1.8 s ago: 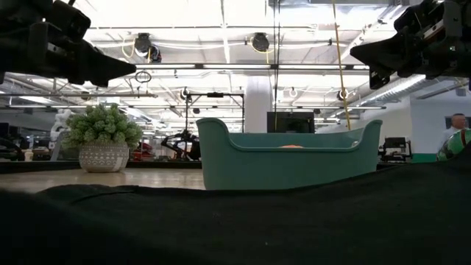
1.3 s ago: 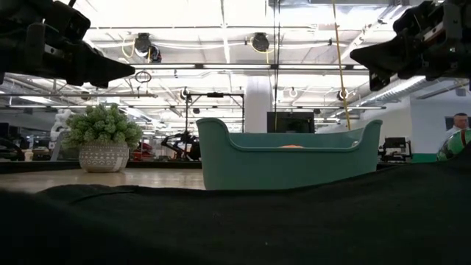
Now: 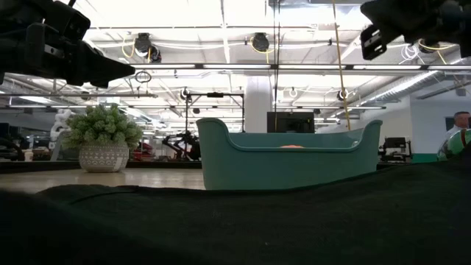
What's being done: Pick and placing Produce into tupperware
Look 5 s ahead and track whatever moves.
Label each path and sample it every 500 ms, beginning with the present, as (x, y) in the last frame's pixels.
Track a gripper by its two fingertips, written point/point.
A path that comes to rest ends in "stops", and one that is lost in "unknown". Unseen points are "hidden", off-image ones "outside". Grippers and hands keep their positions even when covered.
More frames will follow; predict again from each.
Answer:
robot's right gripper: (362, 3)/(362, 3) outside outside outside outside (422, 25)/(422, 25) (425, 32)/(425, 32) (434, 37)/(433, 37) (441, 23)/(413, 42) (448, 5)/(393, 45) outside/(404, 76)

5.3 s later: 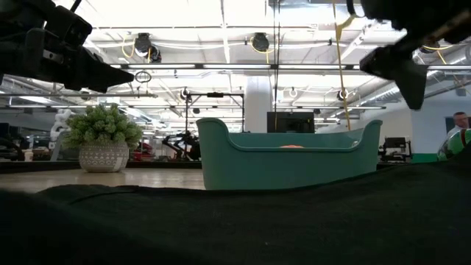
green striped toy watermelon: (468, 159) (468, 159) (468, 159) (468, 159) (468, 159) (461, 145) (454, 109) (423, 37) (401, 14) (380, 3) (323, 5)
robot's right gripper: outside/(416, 106) outside/(409, 97) outside/(414, 119) outside/(431, 144) outside/(433, 163) outside/(426, 149) outside/(415, 116) (462, 19)/(388, 55) outside/(364, 4) outside/(354, 19) outside/(302, 23)

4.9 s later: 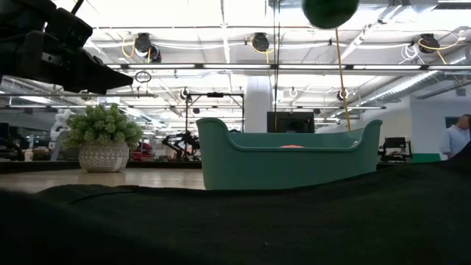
green striped toy watermelon: (330, 2) (291, 14) (266, 30) (245, 62) (249, 71) (249, 81) (245, 103) (249, 121) (248, 130) (250, 131) (252, 133)
robot's right gripper: outside/(309, 18) outside/(275, 29) (269, 1)/(249, 30) (255, 52)/(235, 75) (273, 71)/(241, 89) (264, 75)/(226, 82) (270, 99)/(226, 99) (270, 121)/(227, 115) (269, 135)/(232, 128) (275, 143)/(234, 130) (276, 138)/(237, 132)

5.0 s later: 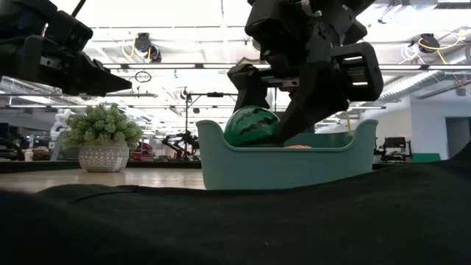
green striped toy watermelon: (252, 133) (252, 134) (259, 138) (259, 139) (258, 143) (255, 149) stops
orange toy produce: (297, 163) (300, 163) (307, 163) stops
robot's right gripper: (276, 138)/(237, 132) (274, 139)/(237, 132) (281, 144)/(242, 137) (281, 144)/(242, 137) (281, 143)/(243, 138) (279, 144)/(240, 138) (265, 110)/(235, 106) (256, 115)/(255, 115) (261, 113)/(261, 113) (258, 88)/(258, 88) (268, 27)/(268, 27)

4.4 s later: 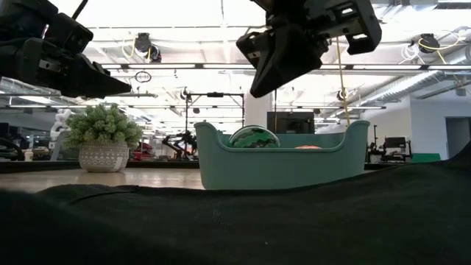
robot's right gripper: (257, 95)/(257, 95) (262, 29)/(262, 29) (298, 4)/(298, 4) outside (336, 9)/(336, 9) (350, 3)/(350, 3) (361, 16)/(361, 16) (370, 26)/(370, 26) (377, 27)/(377, 27) (378, 32)/(378, 32) (378, 31)/(378, 31)

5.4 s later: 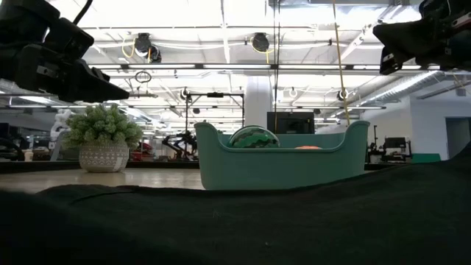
robot's left gripper: (128, 94)/(127, 94) (132, 82)/(132, 82) (162, 52)/(161, 52) (211, 53)/(211, 52) (242, 58)/(242, 57) (267, 63)/(267, 63) (289, 51)/(289, 51) (288, 76)/(287, 76) (283, 84)/(274, 86) (294, 103)/(280, 108) (294, 111)/(282, 115)
robot's right gripper: (375, 32)/(375, 32) (375, 36)/(375, 36) (374, 36)/(374, 36) (374, 36)/(374, 36) (374, 37)/(374, 37) (374, 38)/(374, 38) (374, 37)/(374, 37) (374, 39)/(374, 39) (373, 41)/(373, 41) (373, 46)/(373, 46) (372, 49)/(372, 49)

